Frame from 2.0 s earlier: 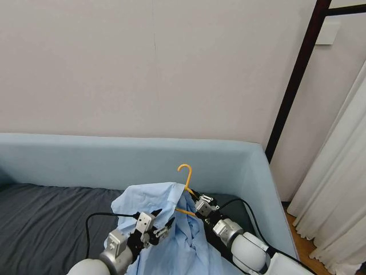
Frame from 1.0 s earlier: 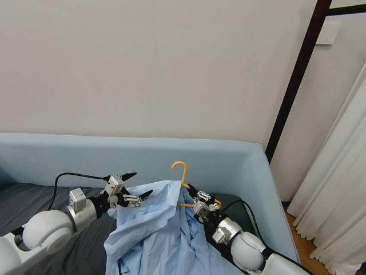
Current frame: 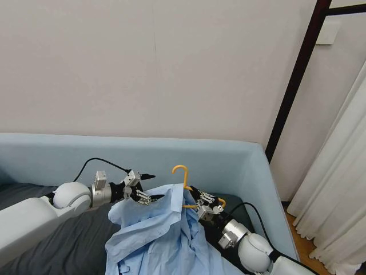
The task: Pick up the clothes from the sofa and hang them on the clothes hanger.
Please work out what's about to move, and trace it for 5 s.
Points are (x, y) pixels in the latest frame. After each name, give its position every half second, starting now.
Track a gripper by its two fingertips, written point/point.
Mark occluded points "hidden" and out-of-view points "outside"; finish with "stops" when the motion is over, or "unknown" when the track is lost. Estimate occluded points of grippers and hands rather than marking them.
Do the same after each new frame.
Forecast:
light blue shirt: (165, 237) (165, 237) (165, 238) (164, 238) (160, 240) (157, 244) (158, 245) (158, 245) (157, 245) stops
orange plastic clothes hanger: (182, 197) (180, 196) (181, 194) (176, 190) (166, 192) (155, 200) (157, 201) (157, 202) (157, 202) (156, 202) (151, 207)
robot's left gripper: (155, 179)/(163, 196) (163, 189)/(167, 203) (168, 196)/(169, 199) (166, 198)/(166, 198) (152, 203)/(152, 204) (140, 209)/(140, 210) (143, 211)/(144, 212) (144, 213)/(144, 213) (144, 213)/(144, 213) (144, 212)/(144, 213) (139, 214)/(139, 214)
robot's right gripper: (192, 188)/(191, 189) (190, 188)/(189, 189) (189, 187)/(188, 188) (187, 187)/(187, 188) (193, 193)/(185, 203) (209, 212)/(192, 226) (207, 228)/(192, 246) (206, 238)/(194, 256) (207, 234)/(194, 250) (211, 225)/(199, 240) (204, 231)/(190, 248)

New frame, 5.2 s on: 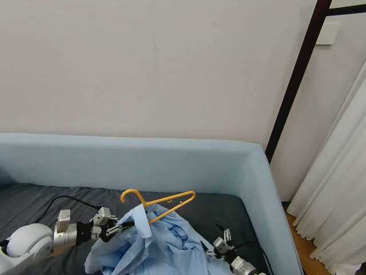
light blue shirt: (156, 249) (153, 252) (154, 250) (155, 249) (155, 248) (155, 248) (155, 249) (162, 247) (170, 241) (168, 231) (172, 223)
orange plastic clothes hanger: (149, 211) (145, 217) (144, 212) (144, 210) (144, 209) (145, 209) (144, 210) (147, 210) (149, 218) (144, 221) (145, 221)
robot's right gripper: (217, 226)/(203, 240) (219, 240)/(207, 256) (215, 251)/(203, 270) (223, 243)/(212, 260) (215, 250)/(210, 259) (214, 256)/(211, 262) (212, 258)/(212, 258) (222, 231)/(222, 231) (235, 200)/(234, 200) (237, 170)/(237, 170) (233, 155)/(233, 155)

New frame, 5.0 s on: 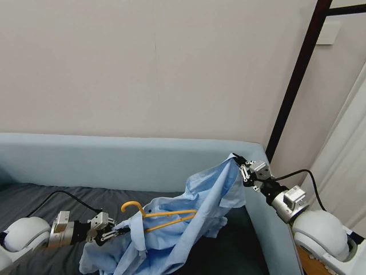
light blue shirt: (172, 223) (176, 219) (180, 215) (182, 209) (168, 199) (161, 197) (157, 214) (166, 210) (172, 207) stops
orange plastic clothes hanger: (145, 221) (156, 217) (167, 213) (176, 192) (170, 156) (158, 144) (157, 151) (146, 180) (153, 194) (144, 193) (142, 193)
robot's left gripper: (132, 227)/(132, 228) (135, 224)/(136, 224) (156, 217)/(156, 217) (163, 200)/(164, 201) (157, 163)/(157, 163) (143, 152)/(143, 152) (143, 159)/(143, 159) (133, 187)/(133, 187) (139, 200)/(139, 200) (130, 199)/(130, 199) (128, 197)/(128, 197)
robot's right gripper: (233, 155)/(233, 155) (222, 139)/(222, 139) (221, 132)/(221, 132) (215, 135)/(215, 135) (206, 158)/(206, 158) (200, 191)/(200, 191) (206, 191)/(206, 191) (239, 154)/(239, 154) (232, 137)/(232, 137) (233, 133)/(233, 133) (236, 130)/(236, 130)

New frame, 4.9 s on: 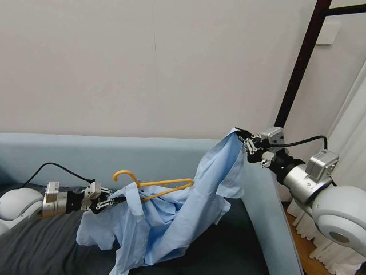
light blue shirt: (168, 205) (174, 209) (179, 211) (184, 205) (187, 209) (178, 199) (168, 188) (169, 181) (168, 185) (171, 194) (173, 198)
orange plastic clothes hanger: (141, 191) (149, 203) (156, 214) (168, 207) (180, 188) (177, 152) (165, 135) (164, 130) (165, 139) (173, 155) (176, 162)
robot's left gripper: (128, 197)/(128, 197) (136, 209)/(136, 210) (143, 219)/(143, 219) (156, 217)/(156, 217) (171, 195)/(171, 195) (167, 159)/(167, 159) (151, 142)/(151, 142) (152, 140)/(152, 141) (152, 152)/(152, 153) (160, 165)/(160, 166) (163, 170)/(163, 170)
robot's right gripper: (236, 131)/(236, 131) (238, 126)/(238, 126) (234, 123)/(234, 123) (224, 118)/(223, 118) (215, 131)/(215, 132) (215, 152)/(215, 152) (196, 197)/(196, 197) (195, 189)/(188, 197) (216, 163)/(197, 175) (226, 135)/(203, 142) (215, 139)/(193, 144)

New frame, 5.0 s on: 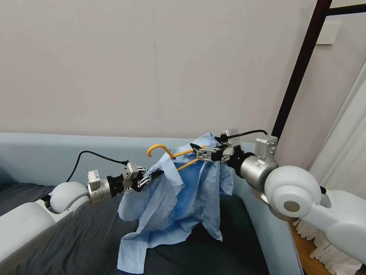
light blue shirt: (173, 198) (174, 198) (175, 198) (176, 199) (182, 200) (182, 202) (179, 204) (177, 205) (177, 207) (176, 213) (174, 214)
orange plastic clothes hanger: (176, 162) (178, 163) (177, 162) (179, 164) (183, 167) (181, 173) (177, 177) (172, 175) (173, 178) (171, 187) (170, 189)
robot's left gripper: (163, 170)/(163, 170) (165, 170)/(165, 170) (163, 169)/(163, 169) (167, 173)/(168, 173) (170, 175)/(170, 176) (169, 180)/(169, 181) (164, 182)/(164, 182) (159, 177)/(159, 178) (159, 180)/(159, 181) (156, 188)/(156, 189) (156, 191)/(156, 192)
robot's right gripper: (215, 139)/(193, 144) (215, 139)/(203, 141) (212, 141)/(212, 141) (207, 144)/(207, 144) (195, 161)/(195, 161) (186, 172)/(186, 172) (189, 184)/(181, 196) (207, 172)/(188, 196) (213, 168)/(199, 193) (211, 179)/(200, 200) (203, 191)/(199, 201)

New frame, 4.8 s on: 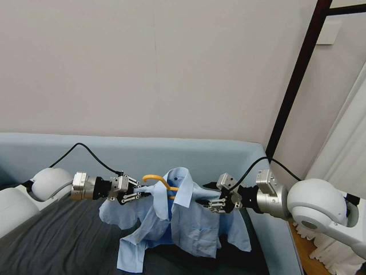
light blue shirt: (174, 215) (174, 212) (173, 209) (175, 204) (183, 196) (187, 192) (188, 190) stops
orange plastic clothes hanger: (169, 192) (171, 185) (172, 178) (174, 168) (180, 150) (187, 143) (187, 142) stops
robot's left gripper: (156, 191)/(156, 192) (157, 190)/(157, 191) (155, 179)/(155, 186) (144, 154)/(148, 175) (144, 147)/(157, 171) (129, 146)/(153, 154) (149, 145)/(172, 152) (167, 146)/(182, 151) (171, 150)/(175, 151) (173, 146)/(173, 146) (157, 152)/(167, 156)
robot's right gripper: (205, 187)/(198, 201) (201, 197)/(200, 199) (199, 189)/(198, 191) (206, 172)/(204, 174) (207, 161)/(206, 163) (215, 153)/(214, 154) (215, 156)/(214, 157) (215, 155)/(213, 156) (214, 157)/(212, 158) (215, 156)/(214, 157) (216, 154)/(214, 155)

